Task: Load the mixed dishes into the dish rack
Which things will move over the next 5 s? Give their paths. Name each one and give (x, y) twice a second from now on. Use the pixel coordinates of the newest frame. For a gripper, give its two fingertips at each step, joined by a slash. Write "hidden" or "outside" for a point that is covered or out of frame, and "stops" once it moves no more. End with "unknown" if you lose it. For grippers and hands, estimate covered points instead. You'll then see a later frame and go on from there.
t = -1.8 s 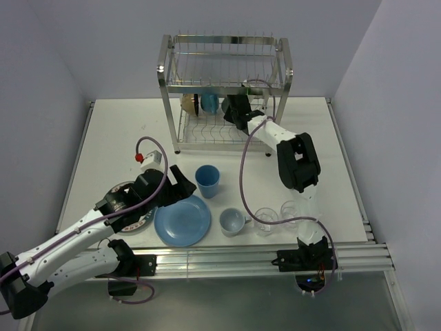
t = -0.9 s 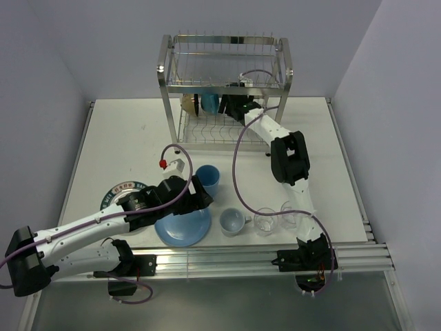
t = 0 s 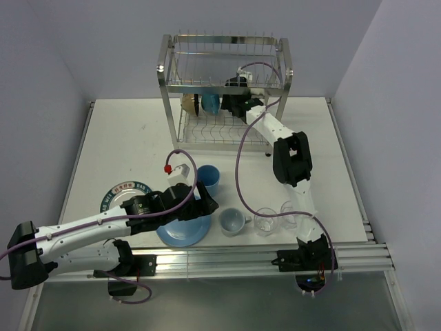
pale gray footed mug: (233, 222) (233, 222) (233, 222) (233, 222) (233, 222) (233, 222) (233, 222) (232, 223) (225, 224) (216, 218) (225, 216)
robot's left gripper: (197, 209)/(217, 205) (197, 208)/(216, 203) (197, 208)/(216, 203) (197, 207)/(215, 202) (196, 208)/(215, 203) (202, 213)/(221, 210) (207, 229)/(226, 225) (218, 229)/(229, 226) (215, 224)/(216, 224) (207, 212)/(208, 212) (216, 209)/(217, 210)
robot's right gripper: (226, 104)/(239, 106) (230, 106)/(237, 107) (232, 107)/(234, 107) (233, 111)/(235, 112) (230, 113)/(239, 114) (228, 121)/(244, 122) (223, 136)/(240, 137) (230, 157)/(246, 159) (240, 187)/(252, 189) (244, 216)/(245, 221) (247, 214)/(243, 221)

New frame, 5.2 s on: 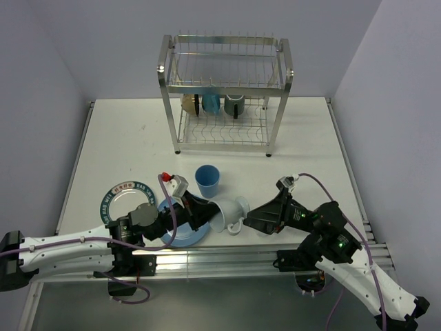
pale gray footed mug: (228, 214) (235, 210) (242, 203) (239, 198) (228, 174) (220, 133) (216, 117) (226, 112) (238, 116) (244, 119) (244, 121)
robot's left gripper: (220, 204)/(221, 205) (227, 199)/(228, 200) (233, 193)/(234, 194) (221, 184)/(234, 199) (175, 186)/(194, 179) (167, 188)/(185, 181) (161, 188)/(179, 182) (159, 190)/(177, 185) (168, 196)/(186, 192) (188, 205)/(208, 201) (206, 217)/(226, 214)
robot's right gripper: (247, 214)/(243, 221) (247, 214)/(242, 221) (240, 221)/(238, 223) (236, 218)/(236, 219) (221, 193)/(223, 193) (212, 147)/(213, 148) (209, 135)/(210, 136) (223, 128)/(225, 128) (237, 131)/(240, 132) (238, 132)/(247, 134) (231, 137)/(246, 141)

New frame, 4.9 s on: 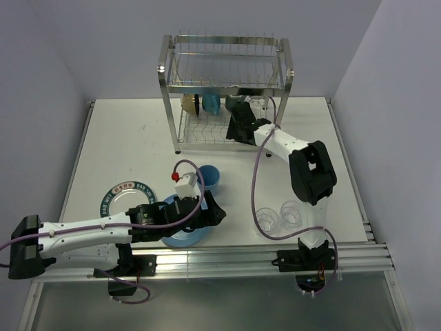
clear glass: (265, 221) (265, 221) (265, 221) (265, 221) (262, 225) (227, 195) (217, 189) (220, 183) (220, 178) (218, 170) (204, 150)
robot's left gripper: (204, 215)/(224, 213) (213, 220)/(232, 217) (219, 226)/(237, 224) (248, 222)/(268, 221) (256, 226)/(256, 226) (220, 190)/(221, 190) (213, 188)/(213, 188) (220, 176)/(220, 176) (221, 175)/(221, 175) (203, 173)/(215, 165) (167, 187)/(179, 173)
robot's right gripper: (232, 136)/(247, 140) (216, 148)/(228, 152) (229, 171)/(243, 173) (278, 184)/(291, 189) (289, 192)/(301, 196) (263, 197)/(274, 198) (242, 187)/(240, 190) (238, 176)/(231, 178) (228, 173)/(224, 174) (223, 163)/(225, 164) (200, 145)/(212, 147)

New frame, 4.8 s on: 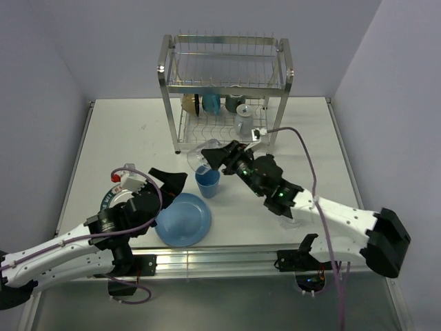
clear glass: (205, 156) (202, 138) (198, 121) (198, 121) (200, 124) stops
robot's left gripper: (171, 187)/(184, 174) (164, 188)/(178, 175) (164, 191)/(179, 179) (162, 190)/(176, 178) (163, 191)/(178, 180) (166, 194)/(183, 183) (170, 196)/(186, 185) (173, 200)/(189, 189) (193, 207)/(208, 199) (246, 215)/(265, 211) (276, 214)/(296, 212)
robot's right gripper: (204, 150)/(216, 152) (204, 132)/(214, 138) (193, 112)/(202, 118) (189, 107)/(201, 112) (194, 112)/(208, 115) (193, 115)/(207, 117) (191, 122)/(209, 124) (195, 126)/(213, 128) (208, 149)/(227, 151) (251, 160)/(267, 165) (284, 165)/(296, 170)

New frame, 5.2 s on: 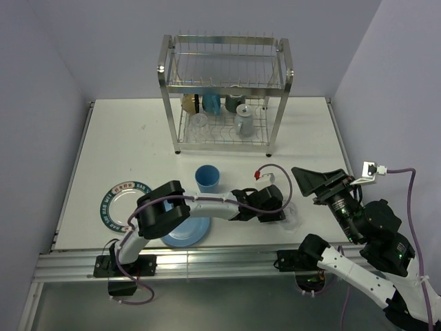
clear glass: (288, 217) (244, 197) (207, 190) (197, 186) (191, 181) (184, 177) (192, 171) (209, 149) (207, 129) (214, 126) (218, 124)
robot's left gripper: (275, 218)/(284, 217) (241, 182)/(243, 182) (208, 183)/(208, 183) (198, 177)/(199, 178) (196, 172)/(197, 173) (189, 169)/(189, 170) (182, 172)/(193, 173) (155, 185)/(168, 174) (158, 187)/(174, 177) (164, 185)/(183, 178) (170, 185)/(189, 179)
robot's right gripper: (292, 167)/(304, 172) (277, 170)/(285, 174) (232, 174)/(234, 179) (220, 178)/(216, 181) (204, 182)/(201, 184) (188, 173)/(186, 176) (195, 166)/(198, 167) (211, 143)/(219, 148) (206, 122)/(216, 128) (214, 117)/(226, 124) (220, 115)/(233, 121)

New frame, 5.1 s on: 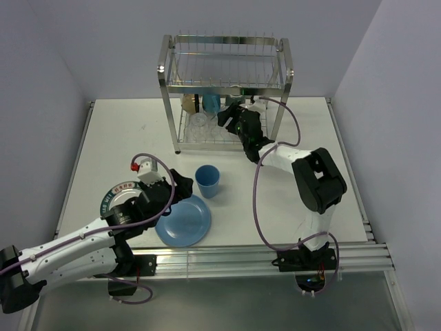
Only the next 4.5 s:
blue plastic cup: (207, 181) (207, 181) (207, 181) (209, 181) (211, 177) (210, 173) (208, 171) (207, 168) (206, 165) (205, 163)
robot's left gripper: (171, 186)/(191, 179) (178, 184)/(197, 177) (184, 181)/(202, 173) (191, 180)/(208, 172) (200, 176)/(200, 176) (194, 171)/(194, 171) (191, 167)/(191, 167) (191, 162)/(191, 162) (192, 160)/(192, 160) (191, 157)/(191, 157)
robot's right gripper: (220, 114)/(234, 120) (218, 111)/(233, 114) (215, 118)/(231, 120) (214, 124)/(234, 126) (215, 130)/(235, 132) (230, 144)/(248, 149) (237, 173)/(238, 182) (240, 171)/(232, 181) (230, 165)/(220, 173) (214, 158)/(209, 166)

